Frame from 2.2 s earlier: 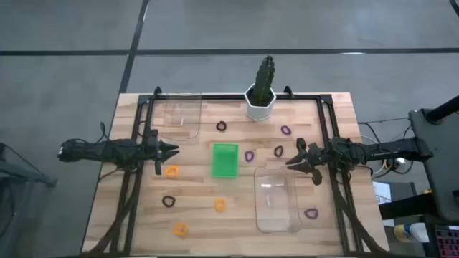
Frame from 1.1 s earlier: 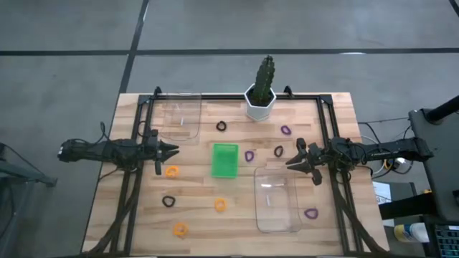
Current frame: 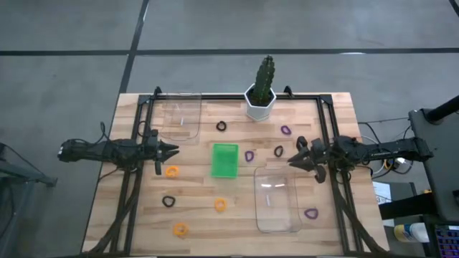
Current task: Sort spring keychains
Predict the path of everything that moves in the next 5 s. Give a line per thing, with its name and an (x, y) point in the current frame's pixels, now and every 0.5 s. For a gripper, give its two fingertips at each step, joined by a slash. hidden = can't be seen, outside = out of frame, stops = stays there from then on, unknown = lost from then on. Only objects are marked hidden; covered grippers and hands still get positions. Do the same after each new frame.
robot's right gripper: (290, 163)/(289, 161) (292, 143)/(291, 140) (293, 129)/(294, 127) (285, 129)/(286, 127) (288, 131)/(294, 126) (285, 136)/(291, 131) (283, 136)/(288, 131) (280, 135)/(285, 130) (279, 137)/(284, 132) stops

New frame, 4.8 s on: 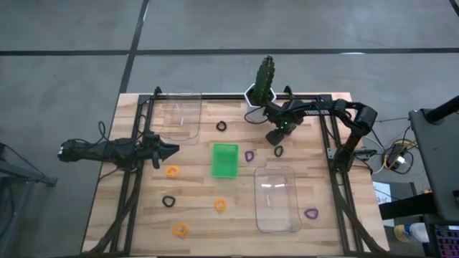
purple spring keychain: hidden hidden hidden (287, 149) (300, 151) (277, 151) (245, 149) hidden hidden hidden hidden
robot's right gripper: (279, 137)/(284, 133) (281, 134)/(281, 133) (274, 133)/(274, 133) (284, 150)/(284, 150) (308, 154)/(308, 154) (277, 151)/(277, 151) (241, 153)/(241, 153) (224, 156)/(224, 156) (225, 162)/(225, 162) (226, 163)/(226, 162) (232, 161)/(232, 158)

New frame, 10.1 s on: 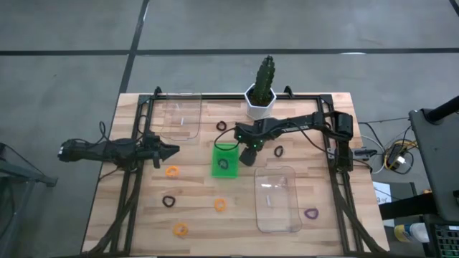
purple spring keychain: hidden hidden hidden hidden hidden (264, 162) (302, 170) (265, 153) (231, 157) hidden hidden
robot's right gripper: (248, 154)/(250, 150) (248, 155)/(251, 150) (249, 153)/(252, 149) (250, 150)/(250, 150) (245, 143)/(245, 143) (265, 158)/(265, 157) (301, 164)/(300, 164) (263, 148)/(263, 147) (231, 153)/(231, 152) (223, 160)/(223, 159) (223, 160)/(223, 159)

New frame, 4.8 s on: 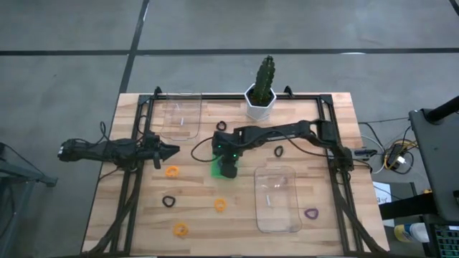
robot's right gripper: (223, 163)/(223, 163) (223, 159)/(223, 158) (225, 160)/(225, 159) (225, 160)/(226, 156) (251, 149)/(251, 146) (292, 157)/(294, 154) (322, 189)/(324, 185) (322, 212)/(323, 207) (318, 214)/(318, 210) (319, 215)/(320, 211) (321, 219)/(324, 217)

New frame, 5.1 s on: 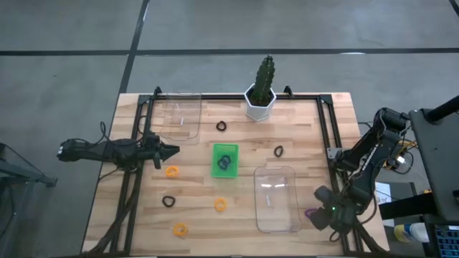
robot's right gripper: (320, 219)/(323, 216) (319, 217)/(322, 215) (316, 212)/(320, 210) (318, 214)/(323, 212) (314, 213)/(321, 210) (317, 214)/(324, 211) (316, 215)/(323, 212) (315, 213)/(322, 210) (318, 210)/(320, 210) (321, 208)/(321, 208) (324, 206)/(324, 206)

